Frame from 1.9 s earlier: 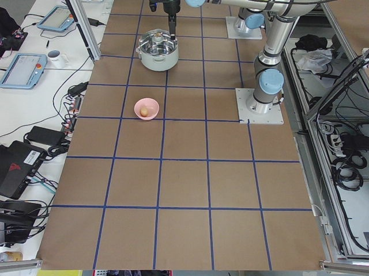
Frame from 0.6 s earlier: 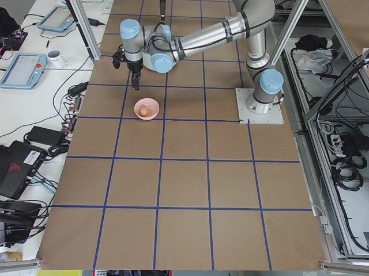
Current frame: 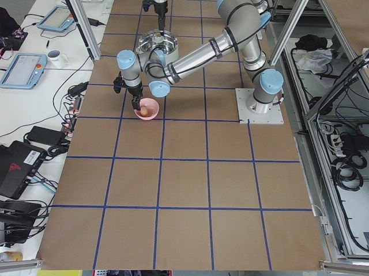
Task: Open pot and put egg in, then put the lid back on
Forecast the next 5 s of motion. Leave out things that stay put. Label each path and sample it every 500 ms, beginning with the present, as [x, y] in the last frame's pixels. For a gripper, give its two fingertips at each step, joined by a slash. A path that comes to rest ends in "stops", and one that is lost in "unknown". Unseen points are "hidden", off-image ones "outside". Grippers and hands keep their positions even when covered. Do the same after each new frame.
glass pot lid: [158, 42] [158, 42] [158, 42] [158, 42] [159, 38] [161, 26] [163, 14] [167, 7] [171, 2] stops
robot's left gripper: [139, 110]/[141, 97] [144, 113]/[146, 100] [145, 114]/[147, 101] [146, 114]/[148, 102] [146, 115]/[148, 102] [146, 115]/[148, 104] [147, 114]/[148, 106] [147, 112]/[148, 108] [147, 114]/[148, 106] stops
robot's right gripper: [163, 36]/[164, 28] [161, 41]/[163, 33] [160, 42]/[161, 34] [160, 41]/[161, 36] [160, 38]/[161, 34] [162, 31]/[162, 27] [165, 13]/[165, 9] outside outside stops

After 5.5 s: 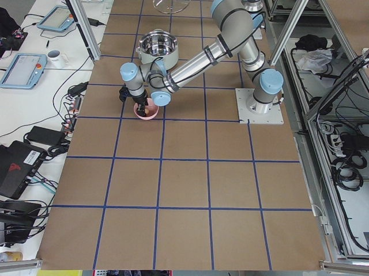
brown egg: [145, 112] [144, 108] [143, 105] [143, 89] [144, 64] [151, 53] [157, 42] [159, 47] [160, 49] [161, 50] [163, 52]
robot's left gripper: [145, 115]/[147, 105] [145, 114]/[147, 108] [144, 112]/[145, 106] [145, 98]/[146, 92] [150, 62]/[149, 56] [156, 45]/[156, 39] [161, 47]/[160, 42] [162, 51]/[161, 46] [162, 52]/[161, 47] [162, 51]/[160, 41] [164, 38]/[162, 27]

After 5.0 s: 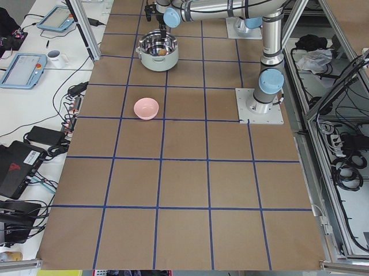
glass pot lid: [171, 3] [166, 13] [163, 22] [160, 29] [158, 37] [158, 39] [158, 39] [159, 40] [162, 39] stops
robot's left gripper: [164, 39]/[162, 28] [181, 34]/[178, 22] [181, 43]/[181, 31] [180, 45]/[182, 33] [179, 45]/[182, 33] [186, 43]/[188, 32] [182, 42]/[184, 31] [184, 40]/[185, 29] [184, 39]/[185, 28] [182, 37]/[183, 26] [177, 38]/[179, 26]
robot's right gripper: outside [171, 9]/[170, 5] [166, 22]/[166, 18] [163, 31]/[162, 27] [161, 34]/[160, 31] [160, 36]/[160, 32] [160, 37]/[160, 33] [162, 35]/[161, 31] [165, 36]/[164, 32] stops

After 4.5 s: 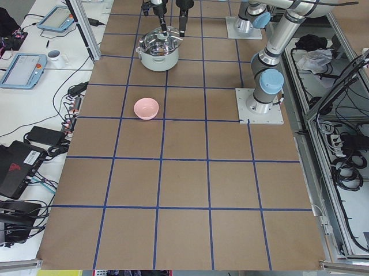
robot's left gripper: [182, 37]/[183, 26] [177, 38]/[179, 26] [175, 44]/[177, 32] [175, 45]/[176, 33] stops
robot's right gripper: [166, 36]/[165, 32] [165, 36]/[164, 32] [165, 36]/[164, 32] [164, 37]/[163, 33] [163, 38]/[162, 34] [161, 38]/[161, 33] [161, 37]/[160, 33] [160, 38]/[159, 34] [160, 39]/[160, 36] [161, 37]/[160, 33] [164, 19]/[162, 12]

